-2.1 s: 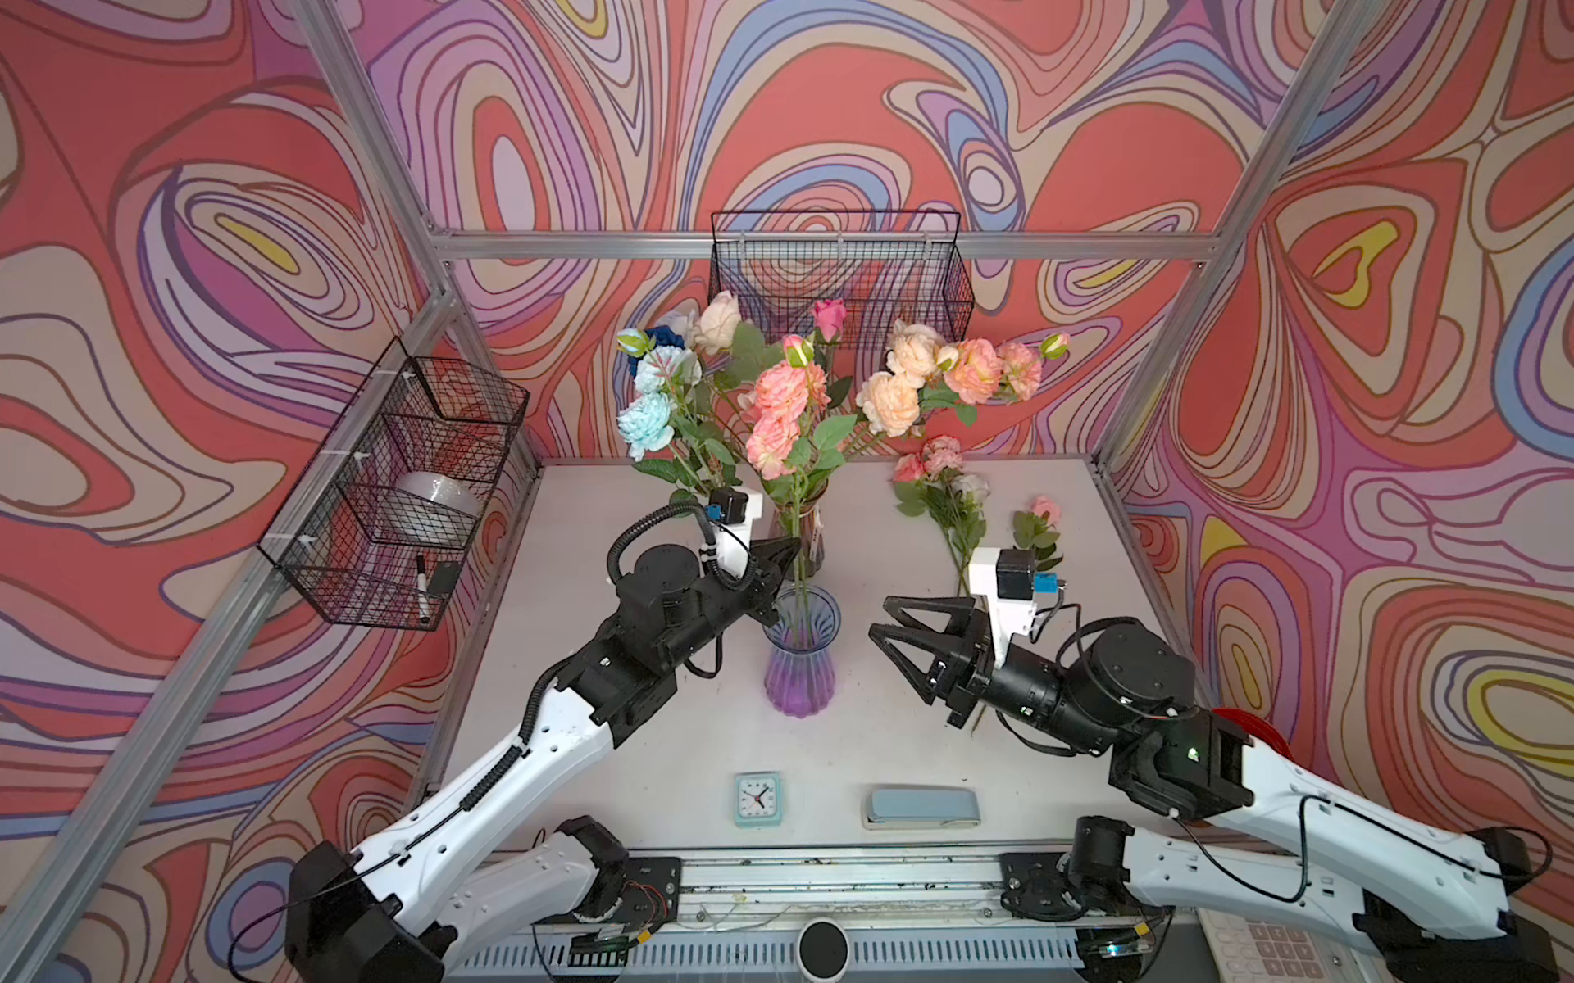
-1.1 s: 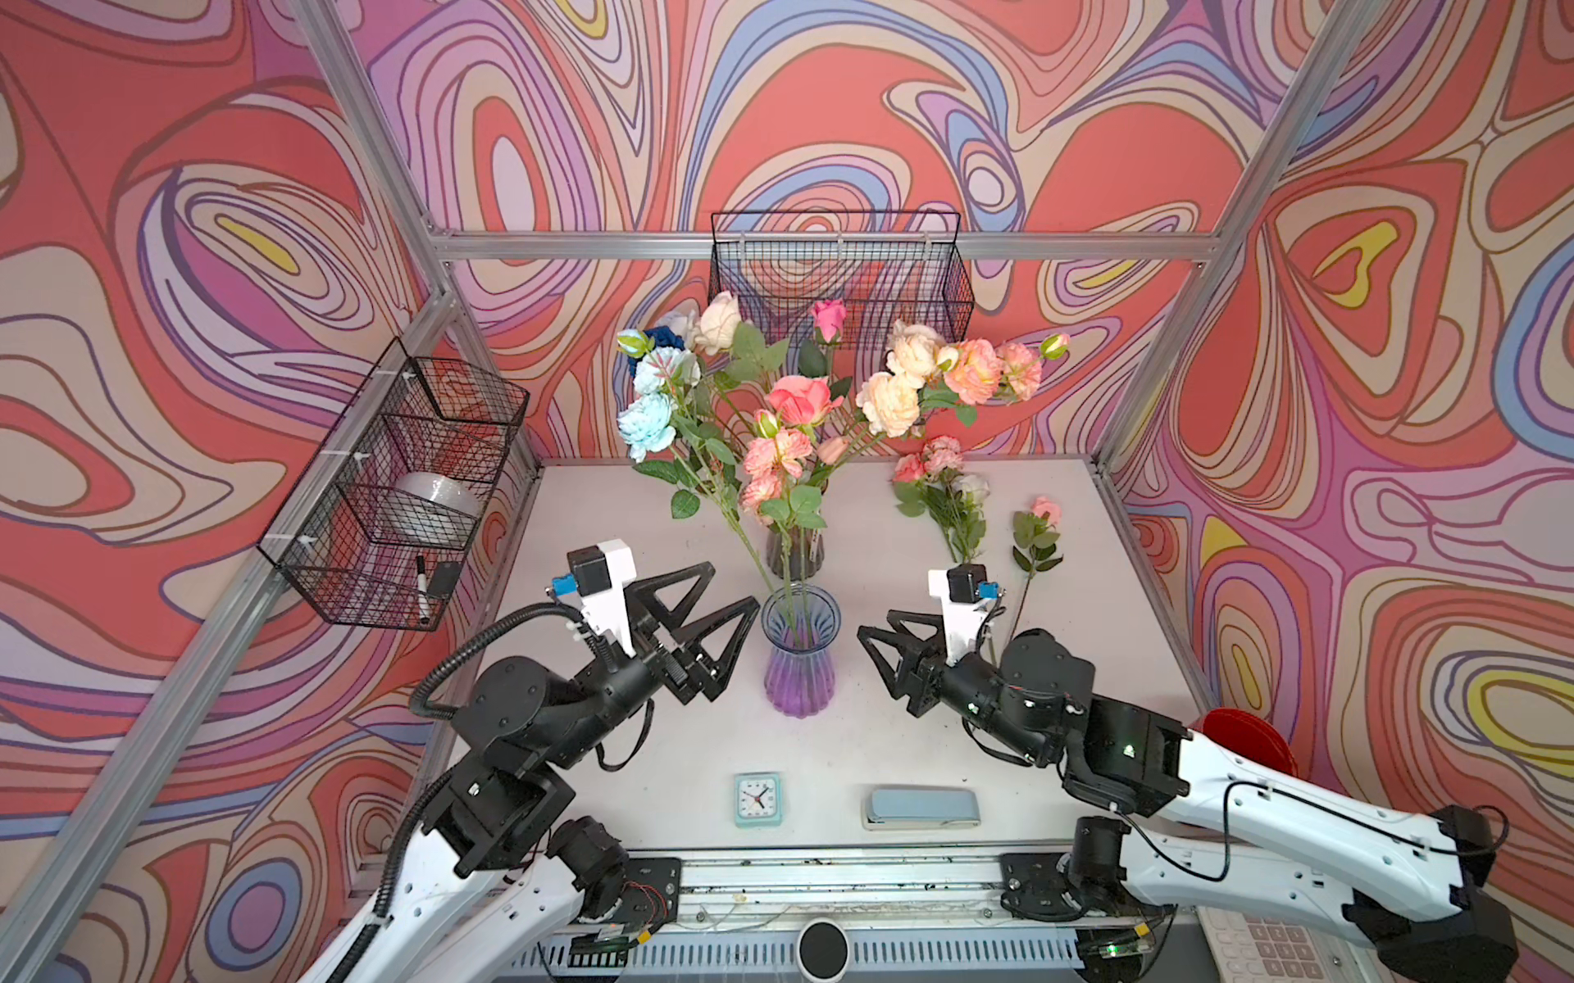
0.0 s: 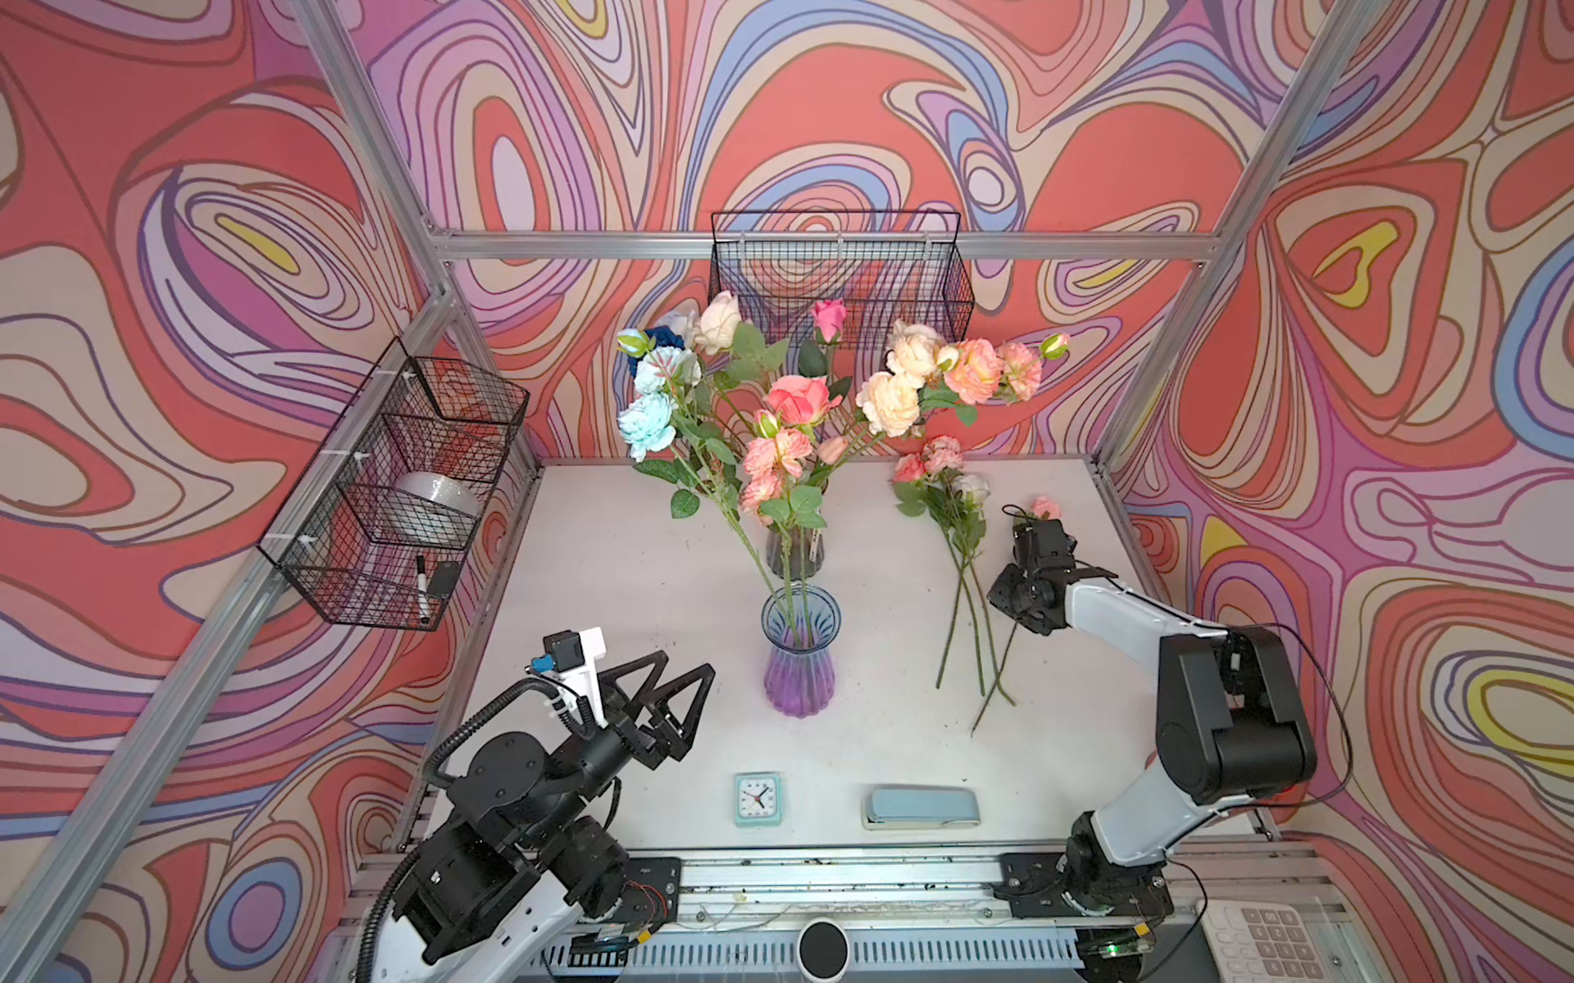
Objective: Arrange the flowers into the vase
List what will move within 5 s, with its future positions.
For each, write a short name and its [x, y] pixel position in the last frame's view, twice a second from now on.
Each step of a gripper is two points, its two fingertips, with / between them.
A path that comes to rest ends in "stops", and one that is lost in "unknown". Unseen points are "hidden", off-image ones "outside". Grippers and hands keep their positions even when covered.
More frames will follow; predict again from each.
pale pink rose: [1026, 580] [1026, 580] [1028, 584] [1046, 573] [1087, 526] [1120, 451] [1006, 393] [833, 380] [815, 369] [787, 452] [782, 511]
robot's right gripper: [1002, 596]/[1021, 608] [1006, 606]/[1025, 617] [1012, 614]/[1019, 619] [1029, 592]/[1029, 592] [1059, 582]/[1060, 582] [1074, 529]/[1074, 529] [990, 494]/[990, 494] [826, 490]/[826, 490] [803, 465]/[803, 465] [797, 522]/[801, 519] [813, 554]/[839, 539]

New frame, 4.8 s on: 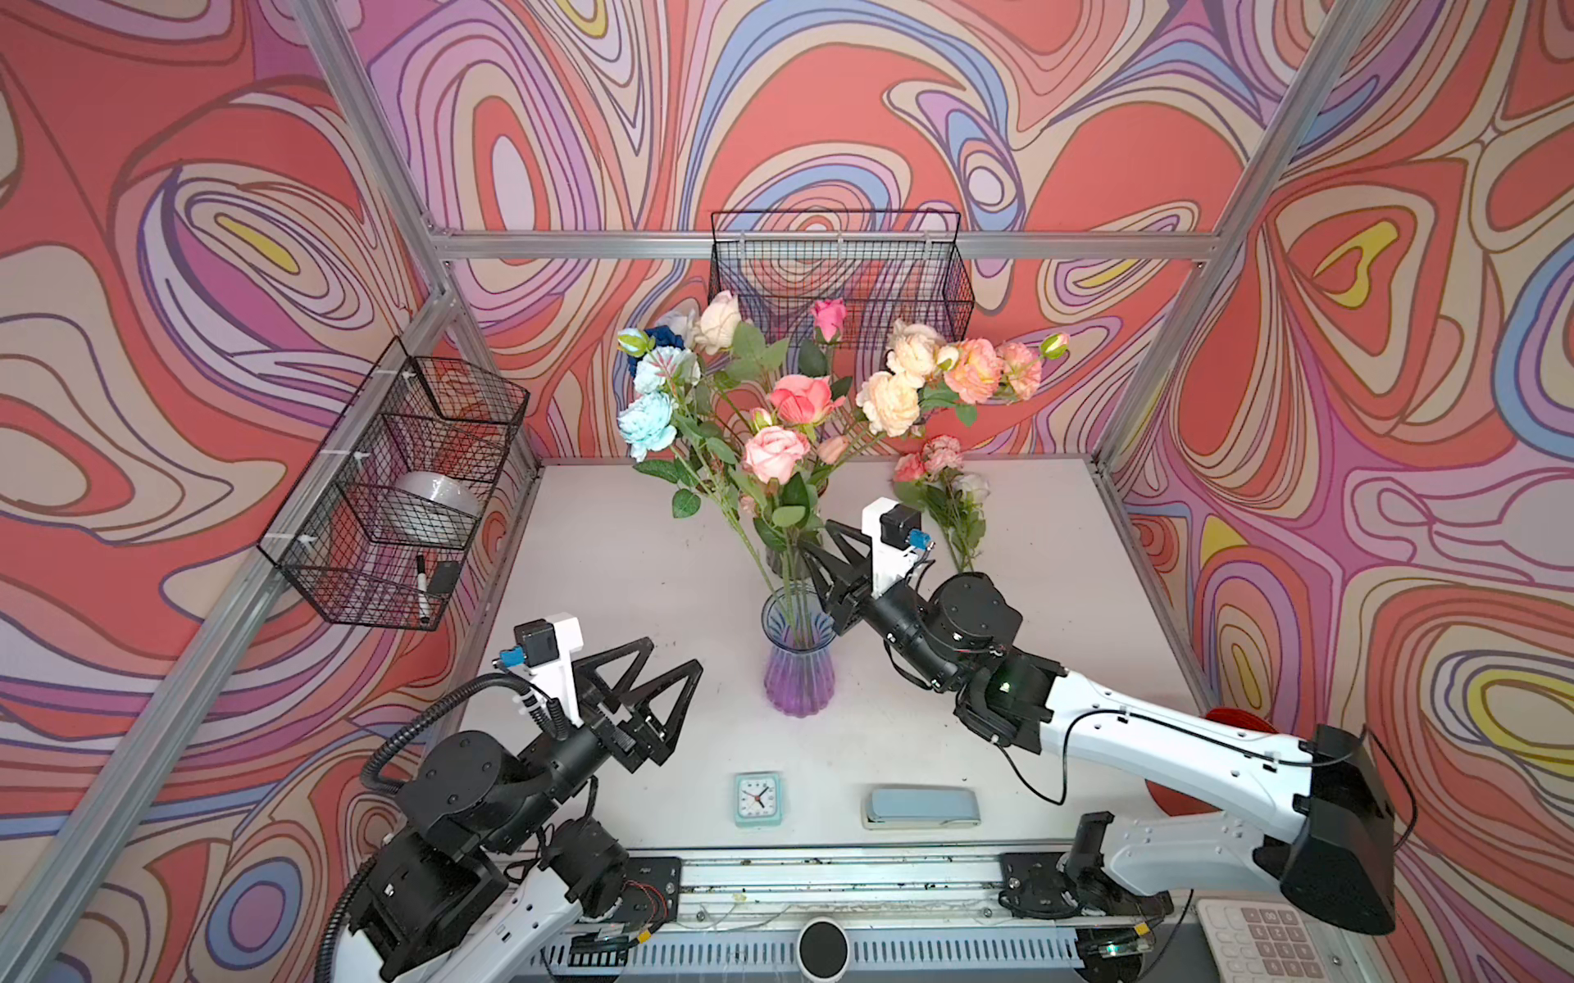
pink peony spray with bud: [959, 536] [959, 536] [959, 536] [959, 536] [963, 535] [980, 532] [990, 531] [1011, 507] [1086, 387] [1031, 339] [779, 399]
robot's left gripper: [653, 641]/[699, 664] [658, 642]/[705, 662] [666, 650]/[715, 665] [664, 651]/[713, 666] [661, 652]/[709, 668] [660, 653]/[708, 668] [660, 653]/[708, 668] [663, 654]/[710, 670] [670, 640]/[714, 666] [731, 588]/[761, 639] [779, 562]/[798, 596]
robot's right gripper: [799, 542]/[824, 526] [839, 577]/[864, 564] [873, 597]/[896, 595] [951, 597]/[966, 603] [968, 585]/[979, 590] [977, 594]/[985, 597] [982, 595]/[983, 595] [993, 596]/[993, 596] [1069, 539]/[1069, 540] [979, 524]/[979, 524] [810, 640]/[810, 640]

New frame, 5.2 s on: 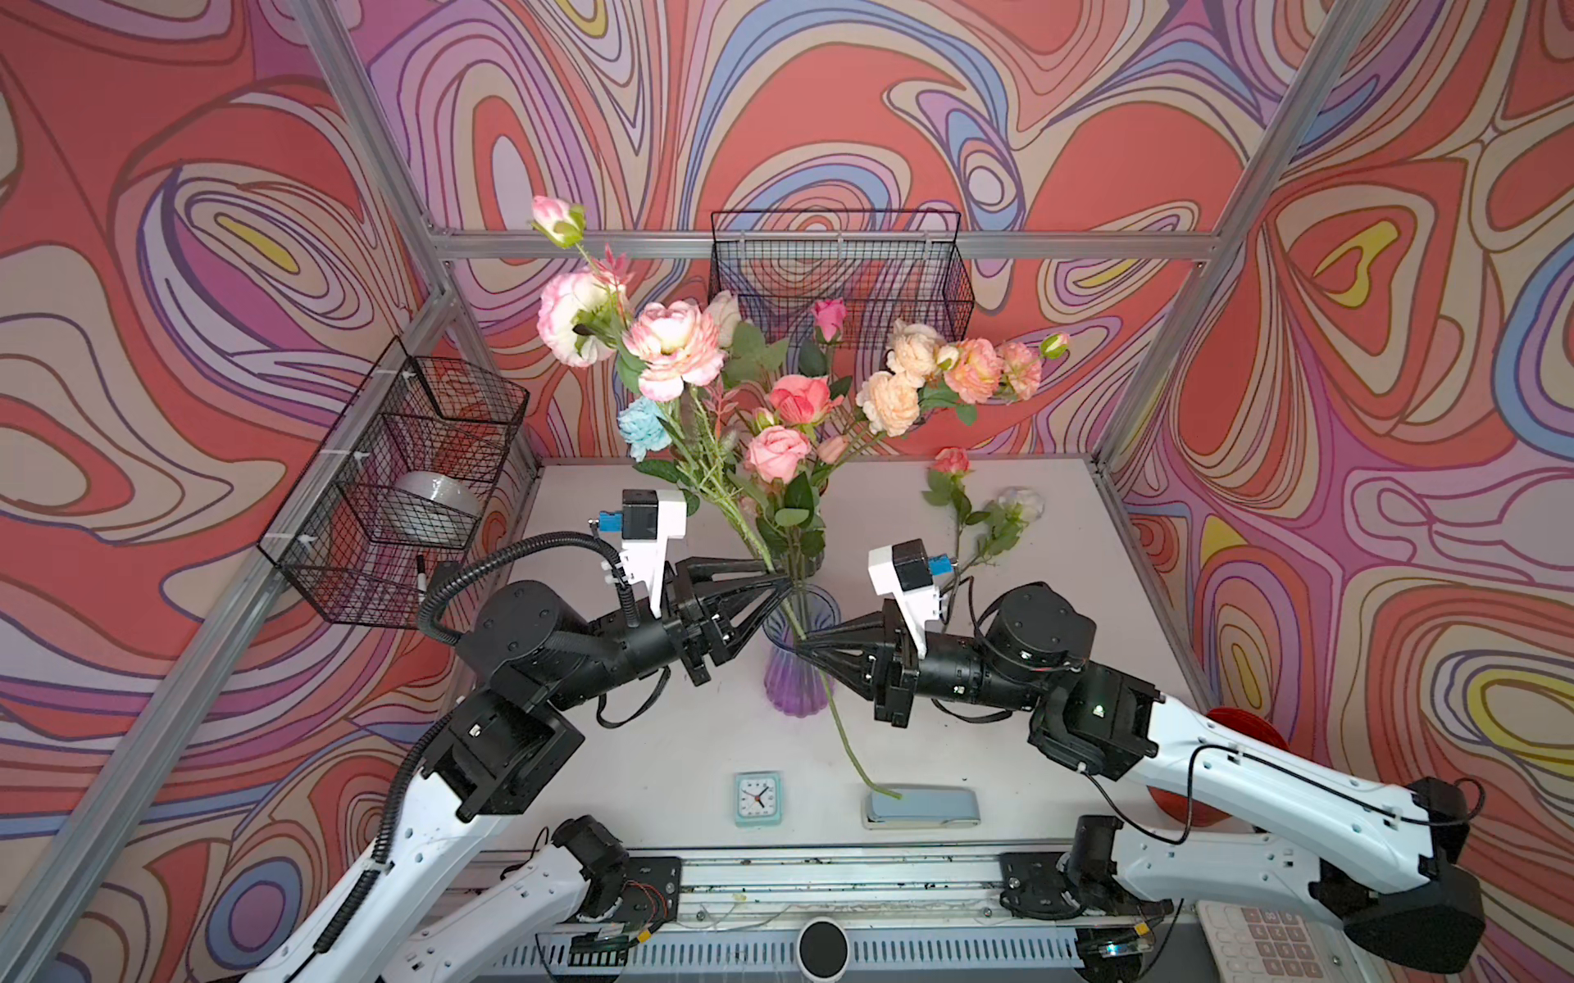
pink peony spray with bud: [679, 423] [649, 337] [687, 303] [770, 358] [779, 408] [779, 451] stops
white rose: [981, 550] [981, 550] [981, 550] [981, 550] [981, 550] [981, 550] [981, 550] [981, 550] [981, 550] [984, 555] [1020, 542]
robot's left gripper: [783, 569]/[791, 584] [768, 544]/[770, 547] [755, 480]/[759, 483] [787, 509]/[791, 511] [791, 544]/[794, 546] [774, 555]/[805, 571] [715, 557]/[766, 583] [681, 613]/[733, 636] [681, 643]/[728, 659] stops
robot's right gripper: [798, 644]/[798, 644] [834, 634]/[843, 612] [892, 614]/[903, 595] [891, 615]/[902, 596] [889, 619]/[901, 601] [884, 623]/[899, 603] [870, 628]/[896, 612] [956, 590]/[981, 603] [960, 562]/[979, 577] [973, 566]/[975, 569] [1004, 564]/[1004, 564]

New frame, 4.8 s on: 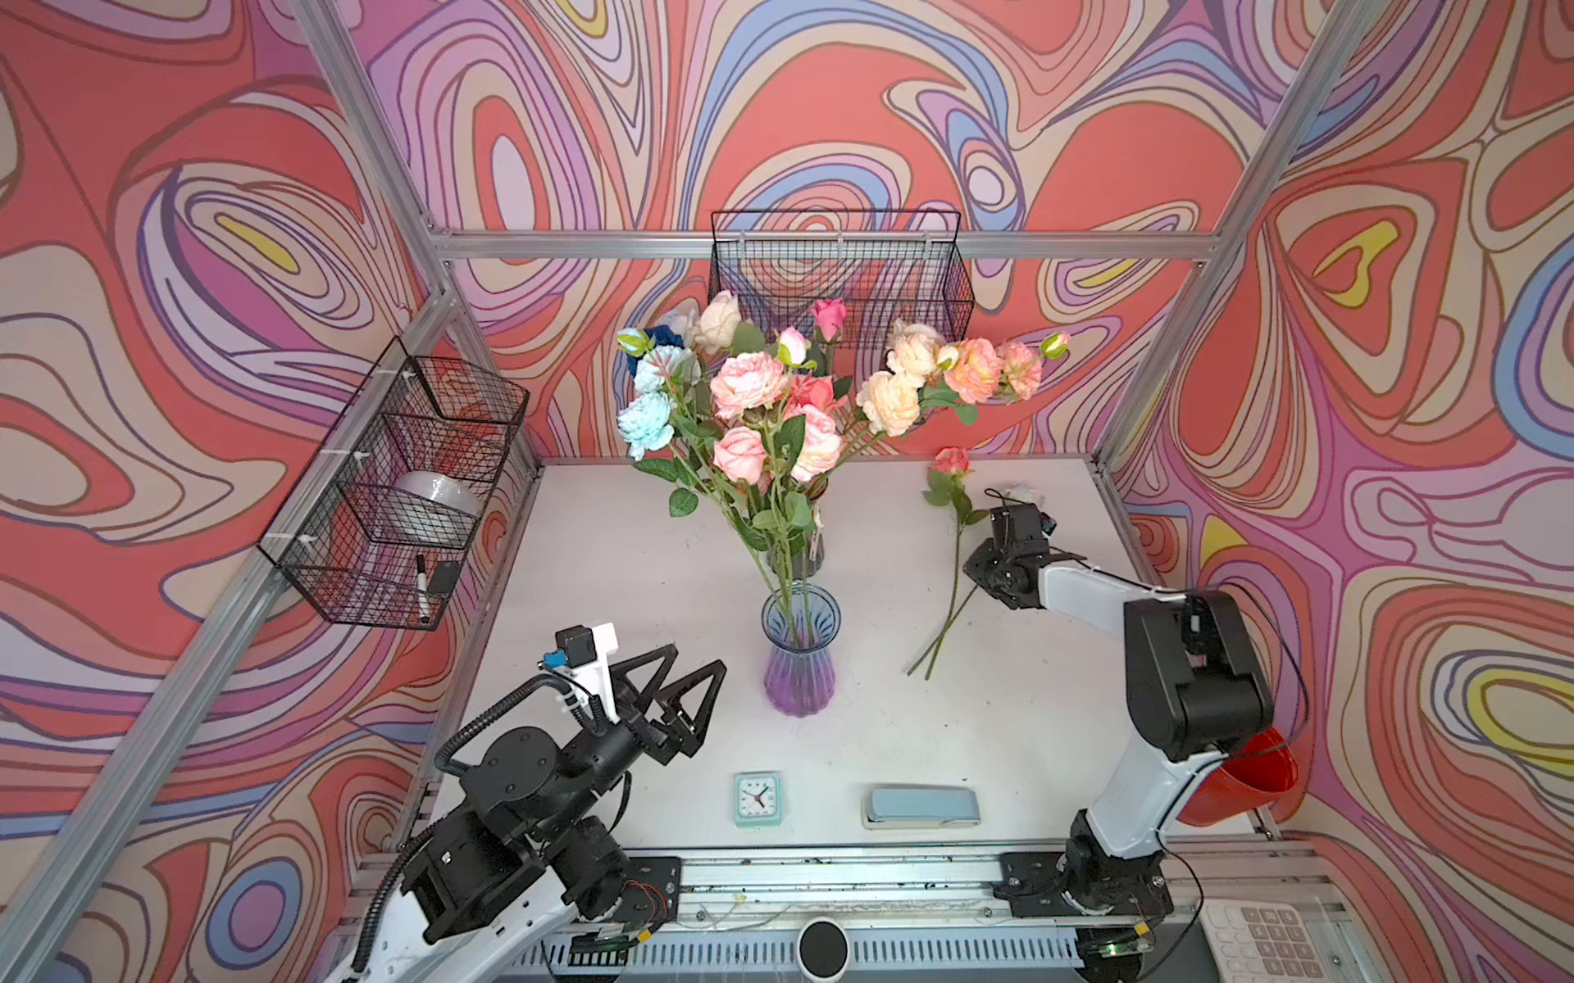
white rose: [989, 563] [1066, 512] [998, 447] [906, 411] [862, 410] [835, 485] [845, 525] stops
robot's right gripper: [985, 571]/[985, 571] [1045, 552]/[1045, 552] [1045, 474]/[1045, 474] [859, 475]/[859, 475] [846, 466]/[847, 465] [825, 529]/[825, 529] [839, 566]/[862, 557] [896, 593]/[928, 595] [947, 570]/[972, 581] [947, 559]/[961, 565] [965, 557]/[965, 557]

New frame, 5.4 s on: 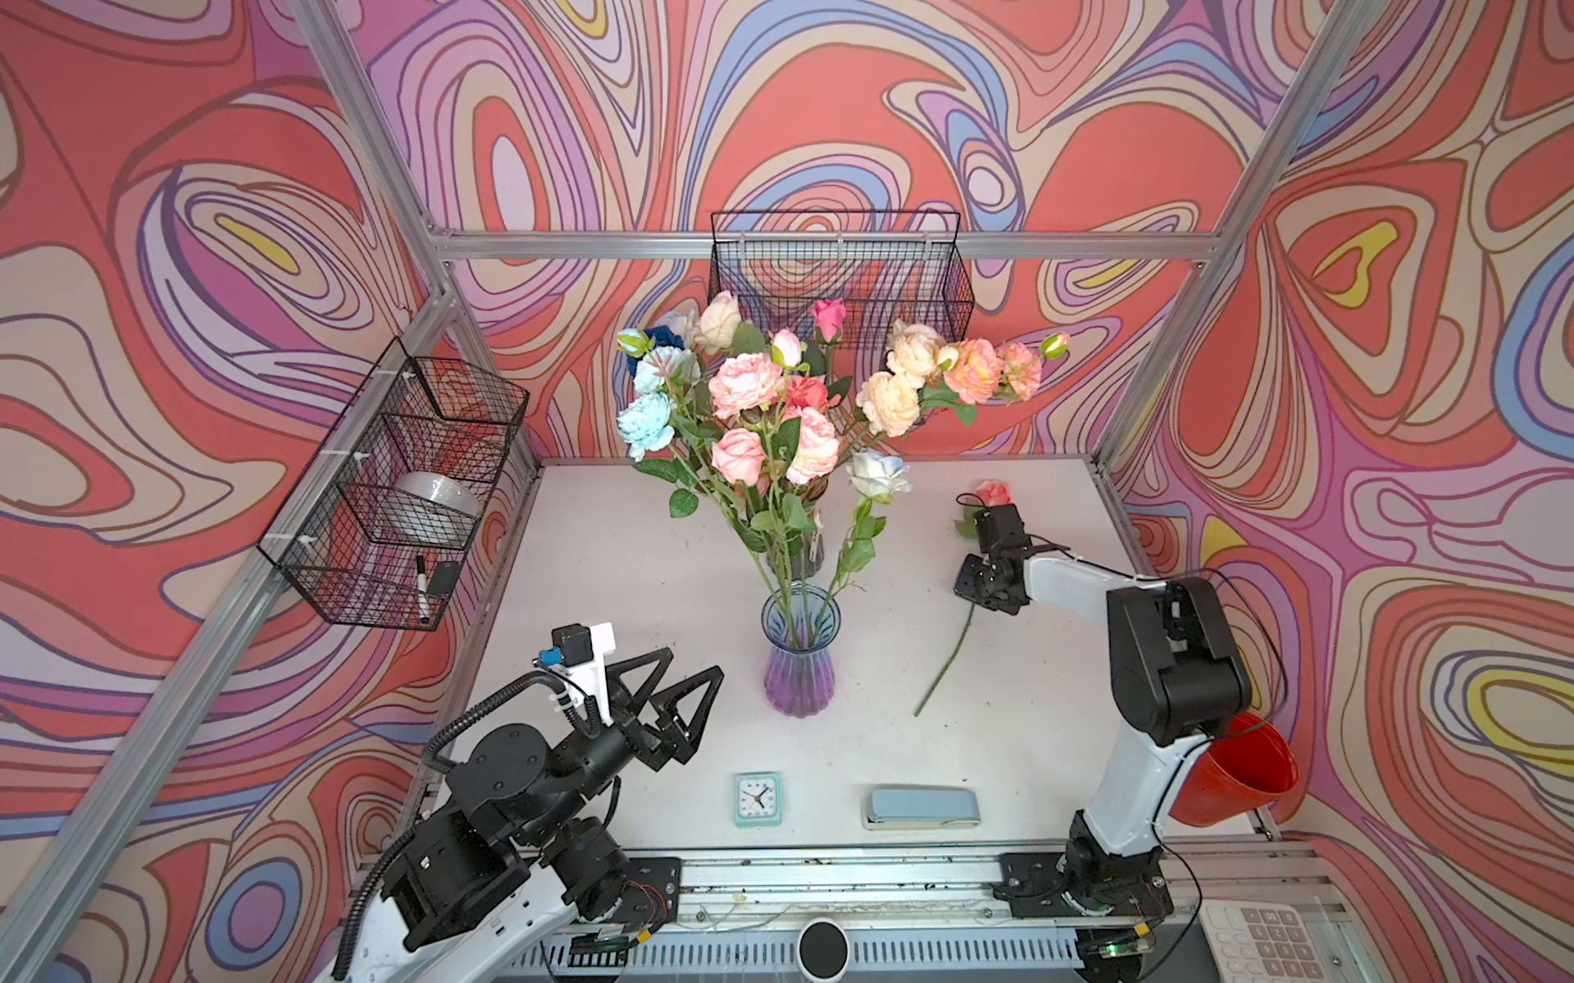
coral red rose: [974, 570] [1024, 535] [1091, 450] [967, 388] [875, 351] [838, 395] [817, 446] [825, 448] [836, 437] stops
robot's left gripper: [673, 651]/[720, 670] [673, 648]/[722, 667] [670, 644]/[719, 662] [666, 646]/[716, 663] [656, 646]/[705, 662] [654, 647]/[704, 663] [654, 646]/[705, 663] [655, 643]/[709, 656] [614, 618]/[685, 609] [539, 588]/[610, 560] [571, 609]/[635, 595]
robot's right gripper: [976, 591]/[977, 591] [1007, 584]/[1007, 584] [1070, 507]/[1070, 507] [958, 459]/[958, 459] [859, 452]/[859, 452] [842, 474]/[842, 474] [816, 543]/[827, 538] [842, 608]/[864, 596] [896, 619]/[953, 608] [941, 582]/[1005, 589] [956, 560]/[1018, 571]

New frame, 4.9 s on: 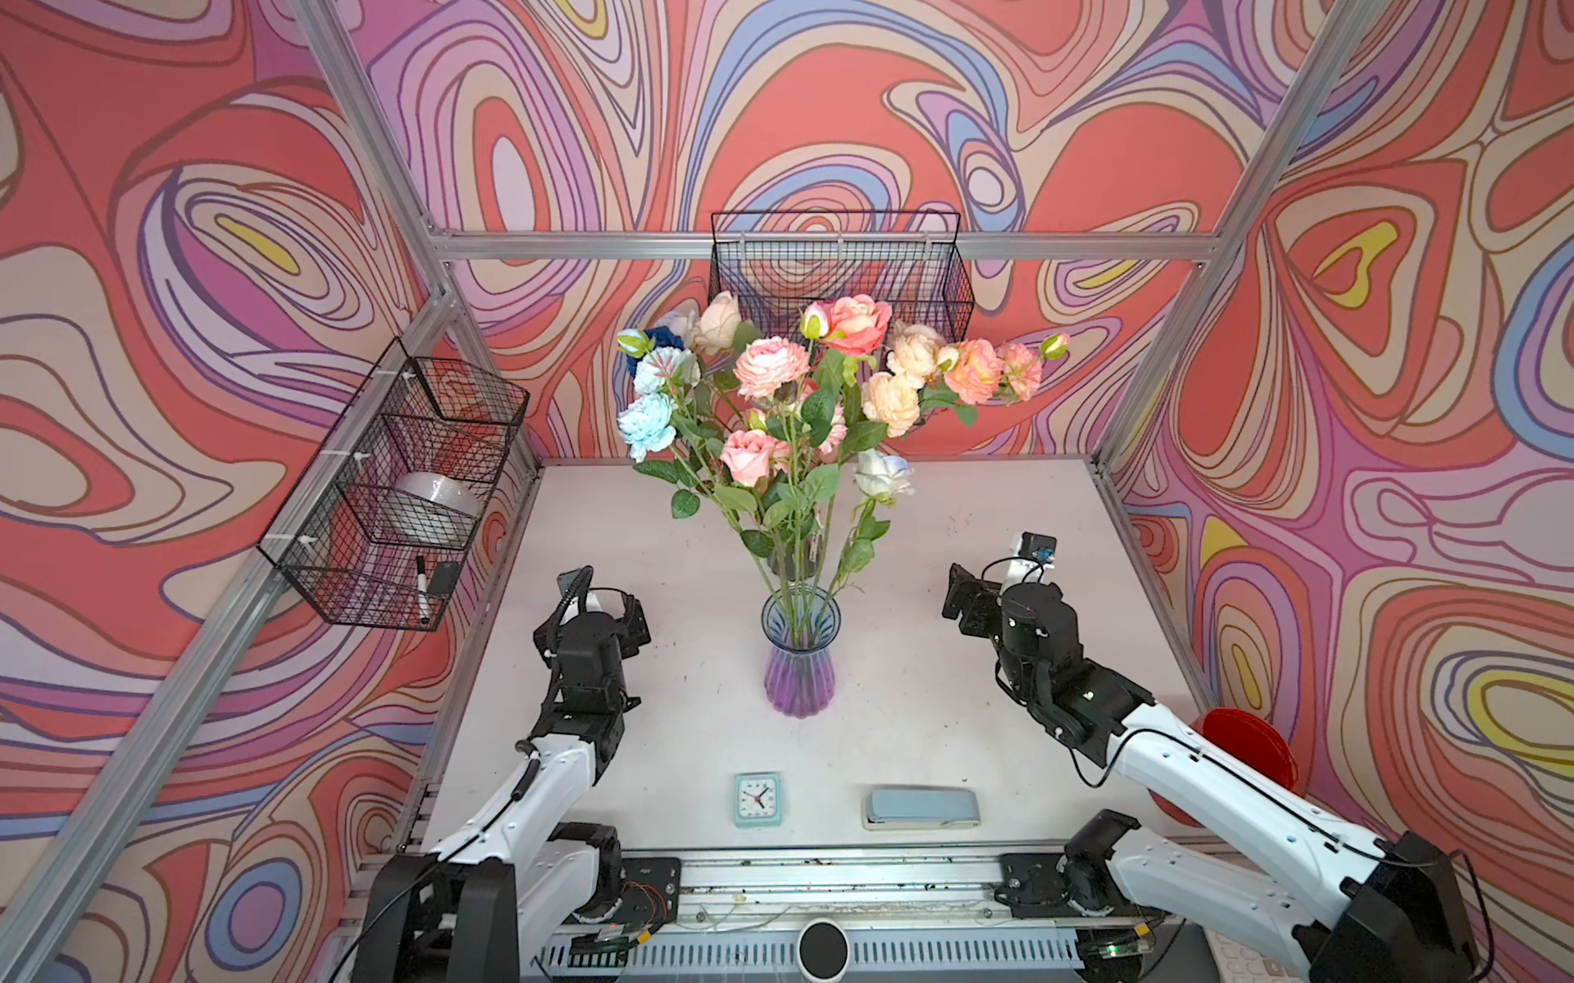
robot's left gripper: [558, 612]/[623, 594] [590, 615]/[651, 607] [591, 598]/[652, 590] stops
robot's right gripper: [953, 566]/[1015, 576] [981, 547]/[1043, 558] [1005, 585]/[1064, 594] [997, 559]/[1054, 565] stops

